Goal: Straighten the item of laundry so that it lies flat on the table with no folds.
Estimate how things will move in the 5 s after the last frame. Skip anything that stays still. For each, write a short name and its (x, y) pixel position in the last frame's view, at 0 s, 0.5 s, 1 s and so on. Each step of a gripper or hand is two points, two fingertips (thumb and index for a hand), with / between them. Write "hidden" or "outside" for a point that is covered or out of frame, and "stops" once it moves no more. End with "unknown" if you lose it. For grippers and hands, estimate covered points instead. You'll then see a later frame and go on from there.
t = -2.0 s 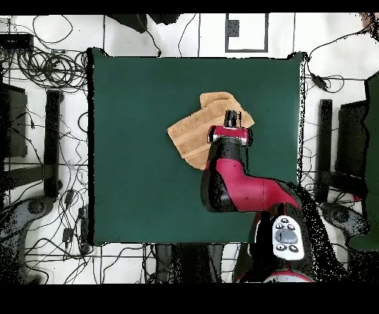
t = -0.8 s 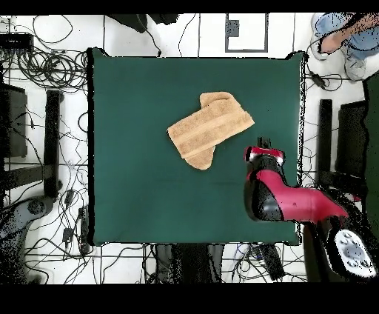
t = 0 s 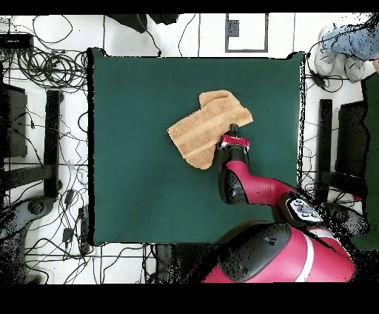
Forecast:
tan towel: (208, 127) (209, 126) (209, 126) (209, 126) (210, 125) (212, 123) (212, 122) (213, 121) (216, 121) (222, 119) (224, 118)
gripper: (234, 125)/(234, 125) (227, 119)/(237, 122) (228, 119)/(238, 121) (227, 118)/(238, 120) (229, 116)/(239, 117) (231, 112)/(242, 112) (233, 110)/(244, 109) (233, 110)/(244, 108) (238, 108)/(249, 107) (244, 103)/(255, 103) (244, 101)/(255, 102)

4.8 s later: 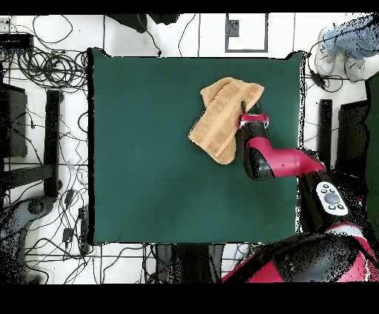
tan towel: (224, 118) (224, 117) (224, 117) (220, 118) (218, 119) (217, 119) (224, 119) (224, 119) (219, 119) (212, 120) (213, 120)
gripper: (245, 102)/(255, 102) (245, 101)/(255, 102) (244, 101)/(254, 102) (234, 103)/(245, 102) (232, 104)/(243, 103) (238, 104)/(249, 103) (250, 105)/(261, 105) (249, 106)/(260, 105) (237, 107)/(248, 106) (226, 106)/(236, 103) (228, 106)/(238, 102)

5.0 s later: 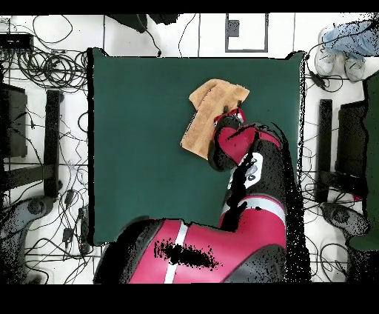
gripper: (228, 106)/(238, 102) (230, 104)/(240, 100) (232, 102)/(241, 97) (236, 99)/(246, 94) (236, 98)/(246, 94) (237, 101)/(247, 95) (249, 110)/(259, 105) (267, 115)/(278, 113) (266, 115)/(277, 115) stops

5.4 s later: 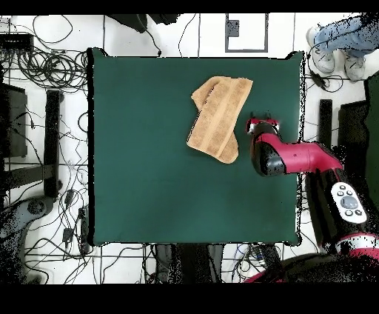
tan towel: (219, 117) (219, 117) (219, 117) (219, 117) (219, 117) (219, 117) (219, 117) (217, 117) (196, 122) (166, 130) (159, 134)
gripper: (256, 114)/(267, 114) (250, 113)/(261, 114) (250, 113)/(261, 114) (250, 113)/(261, 114) (252, 110)/(261, 113) (249, 107)/(258, 110) (252, 105)/(258, 109) (253, 102)/(255, 108) (205, 108)/(204, 114) (169, 121)/(168, 127) (163, 125)/(162, 131)

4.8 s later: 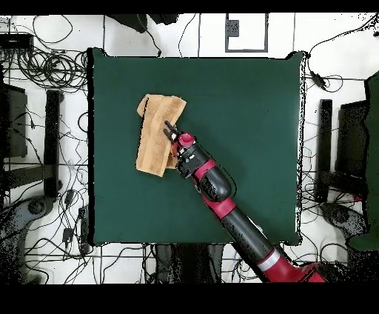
tan towel: (160, 133) (159, 134) (160, 133) (162, 133) (163, 133) (162, 132) (163, 131) (165, 129) (194, 121) (246, 121) (259, 123)
gripper: (164, 124)/(162, 130) (160, 127)/(158, 134) (155, 132)/(154, 137) (156, 134)/(159, 138) (157, 135)/(162, 139) (154, 136)/(161, 139) (148, 134)/(157, 136) (148, 129)/(158, 132) (175, 113)/(185, 118) (228, 112)/(237, 119) (243, 113)/(252, 119)

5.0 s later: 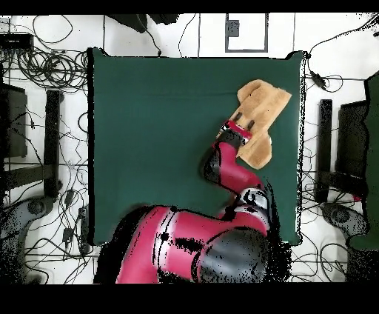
tan towel: (259, 123) (278, 110) (274, 111) (271, 111) (271, 111) (270, 112) (266, 112) (244, 117) (221, 125) (211, 129) (208, 130)
orange plastic bowl: hidden hidden hidden (361, 25) (332, 48) (342, 64) (360, 66) hidden hidden hidden hidden
human hand: outside outside outside (360, 24)/(365, 30) (324, 50)/(330, 57) (332, 53)/(339, 61) (347, 60)/(353, 67) (369, 56)/(372, 64) outside outside outside
gripper: (244, 112)/(253, 118) (272, 97)/(276, 106) (273, 99)/(272, 108) (265, 99)/(263, 109) (265, 99)/(263, 109) (266, 100)/(263, 109) (257, 100)/(254, 109) (229, 106)/(227, 116) (199, 119)/(198, 128) (183, 129)/(182, 138) (173, 135)/(174, 144)

